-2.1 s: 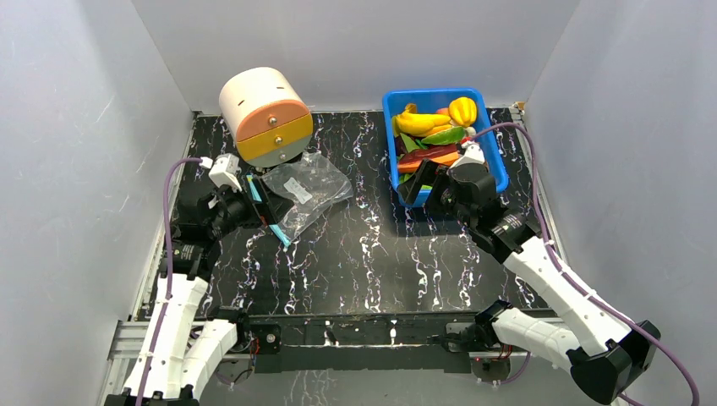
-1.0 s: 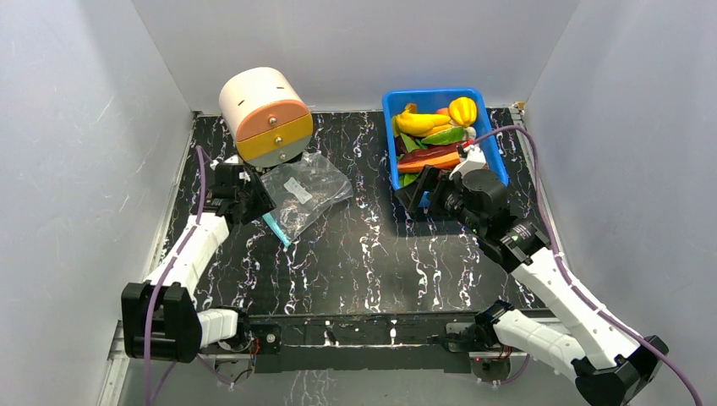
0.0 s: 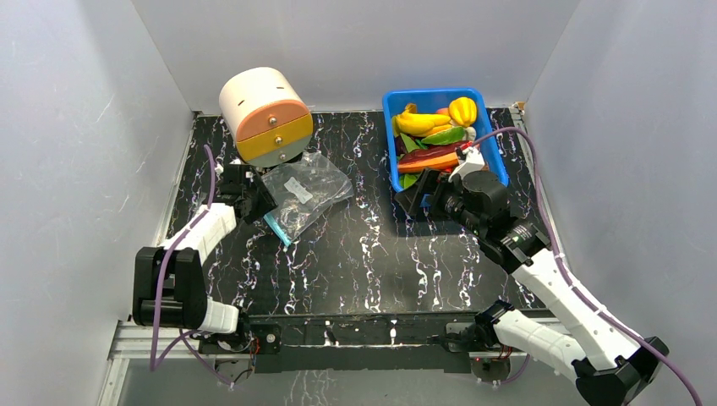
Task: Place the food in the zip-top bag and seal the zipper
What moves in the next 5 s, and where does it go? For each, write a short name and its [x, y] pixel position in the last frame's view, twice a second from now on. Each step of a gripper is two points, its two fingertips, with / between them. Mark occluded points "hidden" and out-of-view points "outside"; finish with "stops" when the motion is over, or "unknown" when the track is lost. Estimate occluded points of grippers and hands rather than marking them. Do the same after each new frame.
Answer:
clear zip-top bag with blue zipper: [303, 194] [304, 194] [307, 193] [308, 193] [310, 192] [312, 196] [316, 204] [323, 212] stops
robot's left gripper: [263, 213]/[274, 205] [272, 213]/[272, 213] [278, 204]/[279, 204] [266, 211]/[275, 204] [273, 206]/[277, 202] [280, 205]/[280, 205] [286, 199]/[286, 199] [296, 204]/[296, 204] [299, 207]/[299, 207] [296, 210]/[299, 205] [284, 213]/[296, 201]
robot's right gripper: [397, 196]/[424, 198] [395, 198]/[421, 200] [389, 202]/[410, 206] [386, 203]/[405, 206] [384, 204]/[403, 207] [381, 205]/[399, 207] [359, 214]/[371, 213] [306, 231]/[320, 225] [299, 230]/[312, 224] [315, 225]/[315, 225] [325, 212]/[325, 212]

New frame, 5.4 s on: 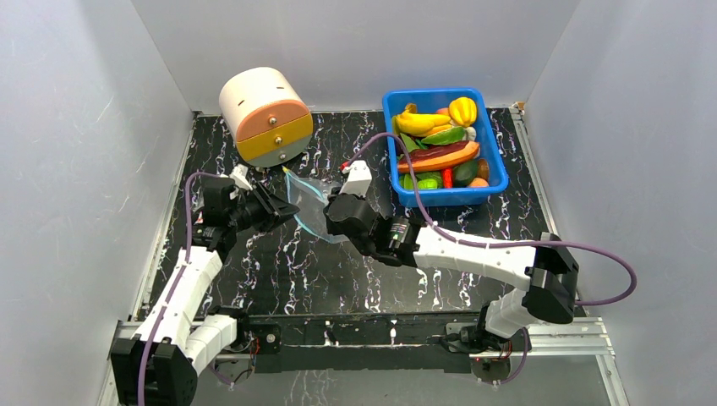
clear zip-top bag with blue zipper: [322, 206] [310, 202] [291, 199] [301, 210] [316, 210] [319, 208] [321, 210] [317, 213] stops
robot's left gripper: [294, 213]/[297, 209] [290, 198]/[290, 198] [278, 184]/[278, 184] [301, 203]/[301, 203] [301, 194]/[301, 194] [307, 192]/[307, 192] [317, 199]/[317, 199] [320, 209]/[320, 209] stops
robot's right gripper: [325, 210]/[325, 210] [319, 214]/[328, 212] [299, 196]/[322, 193] [304, 199]/[322, 199] [347, 211]/[358, 212] [342, 211]/[358, 212] [348, 179]/[374, 177] [417, 142]/[434, 149] [436, 135]/[445, 146] [447, 122]/[453, 140] [444, 125]/[448, 143]

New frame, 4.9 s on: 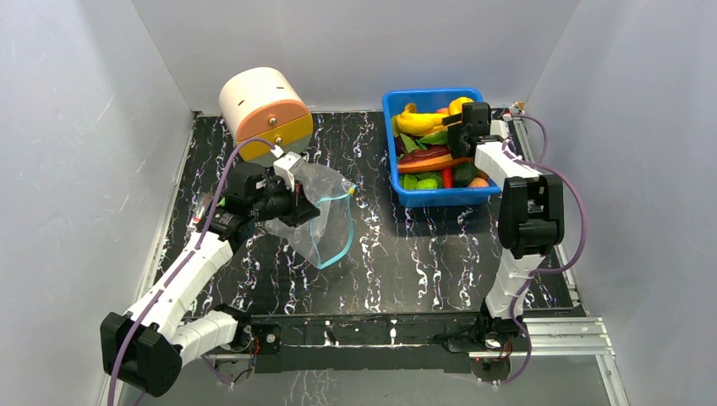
clear zip-top bag with blue zipper: [314, 213] [314, 210] [315, 208] [315, 206] [315, 204] [316, 203] [318, 203] [322, 204] [325, 204] [329, 205] [332, 206]
toy watermelon slice: [441, 137] [441, 136] [441, 136] [443, 137] [444, 138] [421, 160] [396, 186] [374, 210] [354, 232] [356, 227] [358, 222]
robot's right gripper: [444, 124]/[449, 142] [445, 126]/[447, 142] [444, 130]/[445, 141] [443, 133]/[447, 143] [447, 132]/[453, 141] [431, 159]/[438, 166] [387, 195]/[395, 199] [366, 225]/[373, 227] [356, 233]/[363, 234] stops

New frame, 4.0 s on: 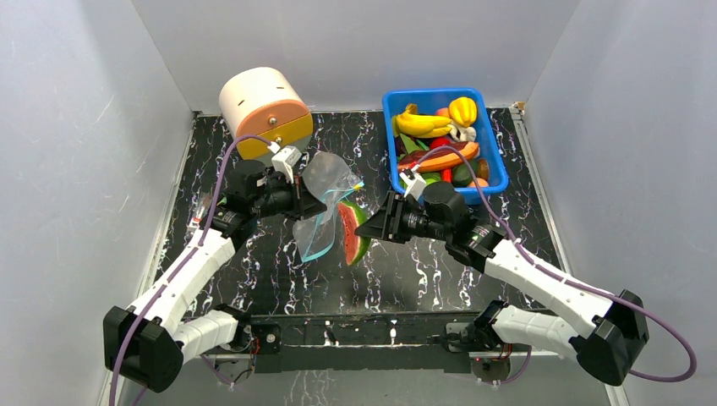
clear zip-top bag with blue zipper: [325, 204] [328, 205] [332, 206] [338, 206] [335, 209] [331, 210] [330, 212] [330, 216] [332, 217] stops
toy watermelon slice: [354, 232] [356, 227] [357, 222] [360, 214] [357, 213] [353, 214] [344, 221] [334, 231] [332, 232] [334, 222] [340, 226]
robot's left gripper: [326, 206]/[326, 206] [327, 204]/[327, 204] [328, 202]/[328, 202] [334, 203]/[334, 203] [337, 207]/[337, 207] [339, 206]/[339, 206] [342, 203]/[342, 203] [340, 205]/[340, 205] [333, 208]/[333, 208] stops
robot's right gripper: [357, 232]/[364, 233] [358, 235]/[365, 236] [357, 238]/[363, 239] [356, 228]/[364, 229] [362, 207]/[370, 210] [352, 215]/[360, 216] [350, 217]/[358, 216] [352, 217]/[367, 216] [357, 219]/[372, 215] [369, 174]/[389, 171] [417, 149]/[435, 156]

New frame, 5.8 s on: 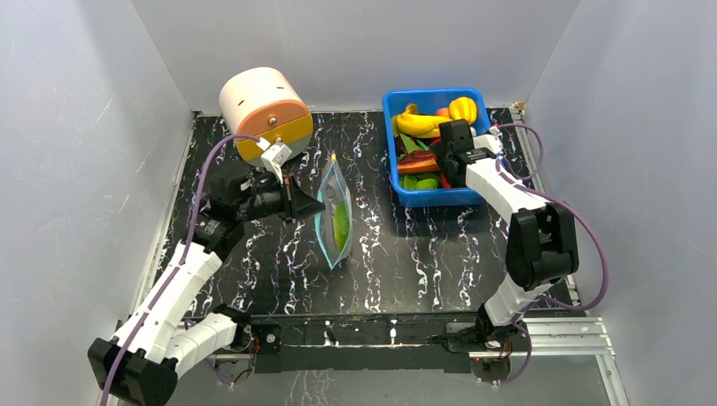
clear zip-top bag with blue zipper: [334, 213] [320, 204] [327, 215] [330, 219] [330, 221] [329, 219] [326, 213] [326, 211] [323, 206] [324, 201] [330, 198]
toy watermelon slice: [339, 227] [321, 219] [328, 232] [330, 235] [330, 236] [329, 234] [327, 231] [327, 230] [326, 225] [328, 220] [334, 218]
long orange and dark red papaya slice: [437, 158] [437, 158] [437, 158] [436, 157] [435, 156] [434, 152] [438, 146] [446, 138] [449, 140] [434, 137] [408, 135]
red chili pepper: [445, 176] [445, 176] [446, 176] [444, 175] [439, 171] [434, 166] stops
robot's left gripper: [324, 205]/[324, 205] [313, 197]/[313, 197] [325, 211]/[325, 211] [327, 213]/[327, 213] [326, 213]/[326, 213] [320, 205]/[320, 205] [320, 205]/[320, 205] [320, 201]/[320, 201] [317, 191]/[317, 191] [320, 190]/[320, 190] [322, 184]/[322, 184]
robot's right gripper: [437, 153]/[446, 169] [442, 154]/[449, 172] [444, 152]/[451, 169] [440, 148]/[450, 172] [440, 150]/[444, 160] [442, 141]/[447, 149] [448, 138]/[450, 141] [457, 129]/[459, 130] [450, 130]/[451, 131] [426, 130]/[428, 131] [414, 129]/[416, 129]

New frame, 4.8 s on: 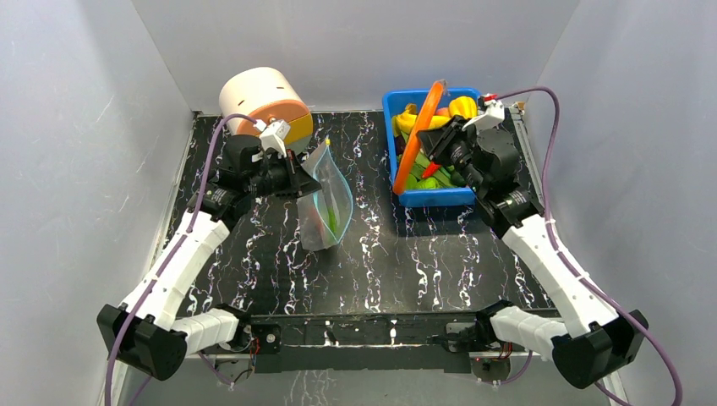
clear zip-top bag with blue zipper: [325, 199] [340, 196] [340, 201] [343, 205] [341, 210] [333, 215] [330, 211] [328, 214] [330, 213] [334, 215] [333, 221]
toy watermelon slice: [328, 219] [344, 218] [345, 224] [346, 229] [342, 236] [330, 241] [316, 236] [313, 238] [312, 238] [315, 239] [308, 242]
long orange and dark red papaya slice: [419, 137] [388, 131] [369, 130] [356, 151] [348, 172] [348, 190] [351, 201] [352, 208] [354, 212] [353, 214] [346, 218]
robot's left gripper: [320, 185]/[320, 185] [325, 182]/[325, 182] [331, 183]/[331, 183] [334, 184]/[334, 184] [335, 185]/[335, 185] [335, 184]/[335, 184] [336, 184]/[336, 184] [337, 190]/[337, 190] stops
robot's right gripper: [420, 132]/[422, 133] [410, 129]/[411, 129] [388, 129]/[390, 128] [374, 137]/[375, 136] [349, 162]/[350, 161] [349, 183]/[351, 182] [353, 199]/[356, 197] [351, 202]/[362, 197] [354, 199]/[363, 199] [359, 199]/[362, 198] [349, 201]/[352, 200]

